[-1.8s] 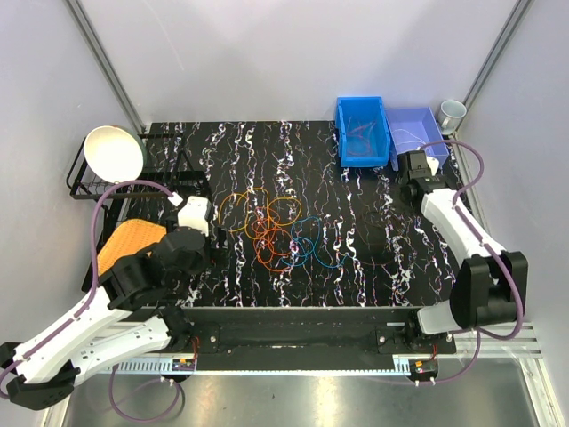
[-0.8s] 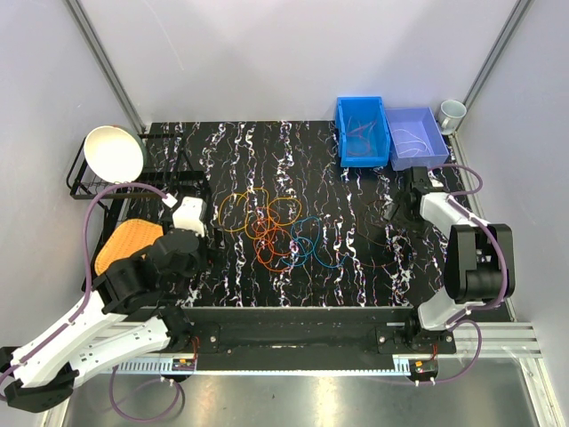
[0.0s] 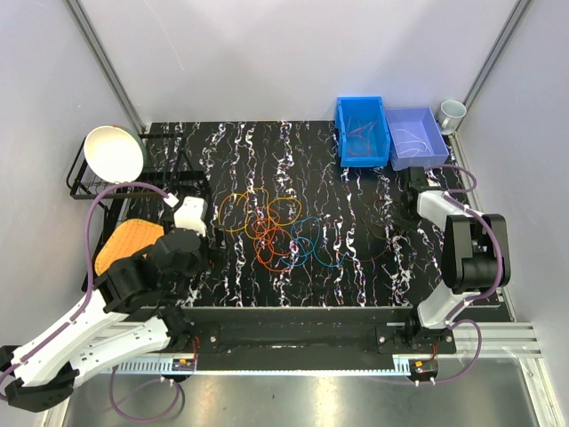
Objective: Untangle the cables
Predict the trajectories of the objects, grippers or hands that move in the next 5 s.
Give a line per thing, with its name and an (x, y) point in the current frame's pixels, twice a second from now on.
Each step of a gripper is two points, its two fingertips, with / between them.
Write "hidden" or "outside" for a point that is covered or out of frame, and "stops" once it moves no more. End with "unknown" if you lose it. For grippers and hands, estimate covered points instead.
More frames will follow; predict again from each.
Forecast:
dark brown cable: (375, 230) (398, 185) (414, 142) (420, 114) (415, 128) (412, 132) (414, 137) hidden (416, 137) stops
robot's left gripper: (197, 238)/(228, 244) (196, 238)/(229, 244) (195, 238)/(229, 243) (196, 238)/(230, 243) (197, 238)/(231, 244) (198, 238)/(232, 244) (198, 238)/(232, 244) (201, 239)/(235, 245) (230, 236)/(262, 242) (246, 237)/(275, 241) (252, 242)/(276, 243)
robot's right gripper: (400, 228)/(400, 228) (408, 174)/(408, 174) (424, 130)/(424, 130) (444, 103)/(444, 103) (440, 109)/(440, 109) (428, 128)/(428, 128) (415, 121)/(434, 130) (385, 120)/(404, 129) (347, 180)/(364, 187) (339, 202)/(354, 208) (338, 207)/(354, 213)

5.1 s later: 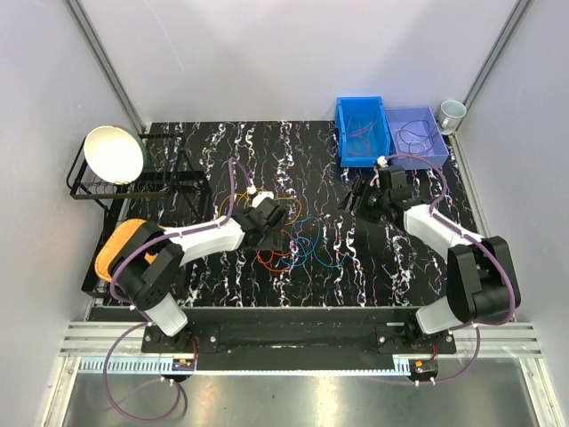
blue cable: (310, 245) (311, 245) (319, 252) (323, 256) (325, 258) (325, 261) (325, 263) (325, 262) (323, 256) (321, 254) (318, 247)
yellow cable: (258, 213) (266, 212) (303, 223) (308, 223) stops
orange cable: (273, 240) (296, 241) (290, 201) (288, 216) (286, 220) stops
robot's left gripper: (253, 244)/(275, 244) (283, 239)/(283, 239) (271, 194)/(279, 194) (259, 214)/(284, 217) (297, 239)/(321, 250) (305, 249)/(324, 258) (308, 258)/(323, 264) (315, 260)/(315, 260) (318, 246)/(318, 246) (319, 236)/(319, 236) (316, 226)/(316, 226)
robot's right gripper: (338, 208)/(354, 215) (339, 209)/(354, 215) (339, 207)/(355, 212) (340, 208)/(357, 215) (353, 214)/(373, 222) (357, 216)/(379, 224) (357, 216)/(379, 224) (357, 216)/(379, 224) (350, 208)/(370, 216) (344, 196)/(363, 204) (344, 216)/(359, 221)

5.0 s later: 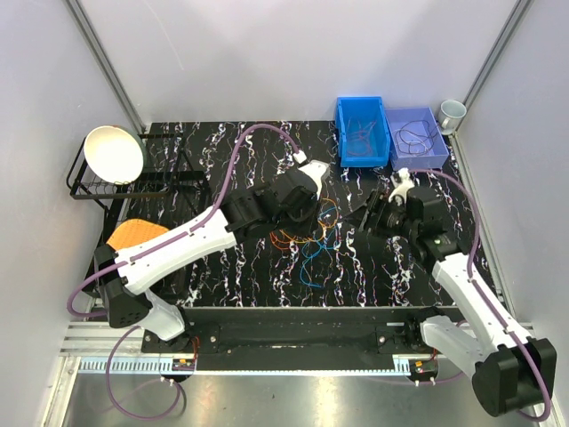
blue cable: (317, 246) (317, 247) (314, 249) (356, 207) (359, 182) (362, 140) (376, 112) (362, 130) (360, 136) stops
robot's left gripper: (316, 226)/(316, 226) (314, 225)/(314, 225) (312, 223)/(312, 223) (273, 236)/(304, 247) (229, 234)/(262, 244) (193, 238)/(227, 245) (188, 240)/(222, 246) stops
robot's right gripper: (343, 219)/(358, 223) (327, 223)/(340, 224) (332, 220)/(332, 220) (347, 183)/(347, 183) (361, 144)/(361, 144) (377, 98)/(377, 98) (399, 72)/(399, 72) (381, 84)/(393, 87) (370, 103)/(389, 107) (354, 127)/(372, 133) (322, 168)/(338, 173)

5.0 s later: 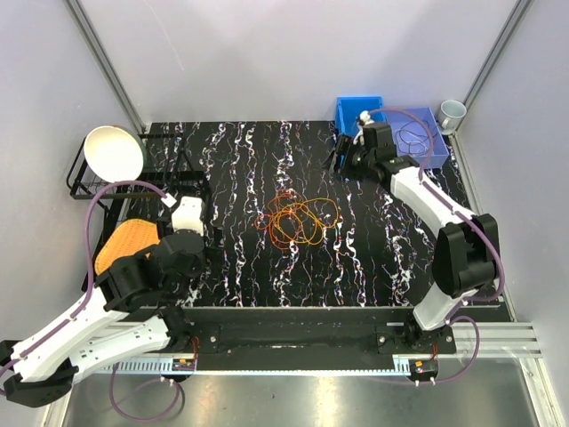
yellow cable: (305, 221) (305, 221) (304, 221) (303, 221) (302, 222) (299, 212) (292, 186) (306, 214) (319, 234) stops
orange cable: (282, 220) (282, 220) (282, 220) (282, 220) (282, 220) (283, 220) (284, 221) (289, 231) stops
robot's left gripper: (188, 237)/(223, 241) (187, 237)/(223, 241) (187, 237)/(223, 241) (187, 237)/(222, 241) (187, 237)/(222, 241) (187, 237)/(222, 241) (187, 237)/(222, 241) (210, 237)/(243, 242) (270, 248)/(296, 256) (298, 250)/(318, 257) (307, 256)/(317, 260)
robot's right gripper: (322, 169)/(338, 173) (312, 205)/(327, 208) (311, 220)/(326, 222) (310, 219)/(320, 221) (310, 220)/(314, 221) (307, 222)/(307, 222) (297, 147)/(297, 147) (315, 189)/(315, 189) (345, 214)/(345, 214) (354, 215)/(354, 215) (356, 215)/(356, 215)

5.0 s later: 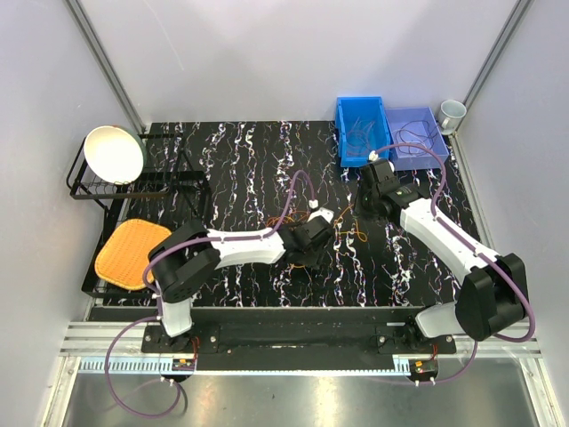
yellow cable: (319, 236) (321, 236) (307, 179) (297, 166) (310, 187) (319, 196) (317, 196) (317, 196) (313, 196) (304, 191) (308, 175)
orange cable: (292, 230) (296, 230) (301, 226) (300, 222) (301, 234) (306, 240) stops
robot's left gripper: (307, 256)/(317, 260) (316, 247)/(316, 247) (306, 132)/(306, 132) (300, 130)/(300, 130) (306, 141)/(306, 141) (309, 144)/(309, 144) (309, 145)/(309, 145) (309, 145)/(309, 145) (311, 146)/(311, 146) (294, 166)/(310, 175) (273, 209)/(297, 219)
robot's right gripper: (356, 215)/(356, 215) (350, 213)/(363, 215) (354, 191)/(375, 196) (344, 189)/(362, 189) (324, 196)/(337, 188) (317, 192)/(330, 183) (315, 200)/(326, 192) (316, 201)/(325, 192) (314, 201)/(316, 200) (319, 190)/(319, 190) (331, 161)/(331, 161)

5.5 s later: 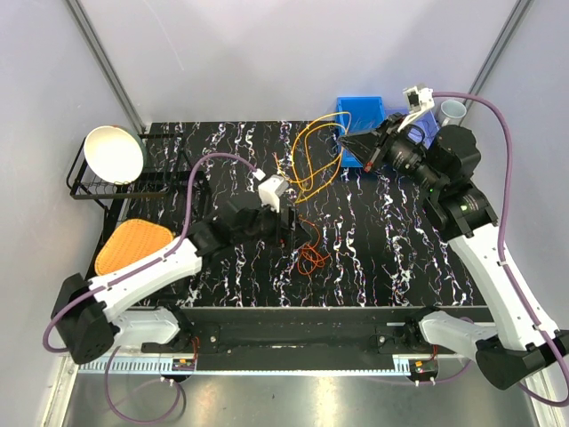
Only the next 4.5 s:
yellow cable: (313, 160) (323, 142) (362, 116) (394, 90) (418, 87) (417, 110) (414, 129) (415, 134) stops
robot's left gripper: (289, 228)/(310, 237) (287, 235)/(308, 243) (236, 236)/(264, 243) (196, 234)/(230, 241) (190, 235)/(225, 240) (190, 234)/(224, 239) (190, 233)/(224, 238) (190, 233)/(224, 238) (191, 233)/(225, 238) (235, 235)/(265, 238)
robot's right gripper: (340, 137)/(340, 137) (349, 125)/(349, 125) (385, 102)/(385, 102) (417, 77)/(417, 77) (443, 72)/(443, 72) (438, 100)/(438, 100) (428, 114)/(434, 116) (425, 94)/(444, 103) (421, 102)/(440, 114) (365, 161)/(382, 171)

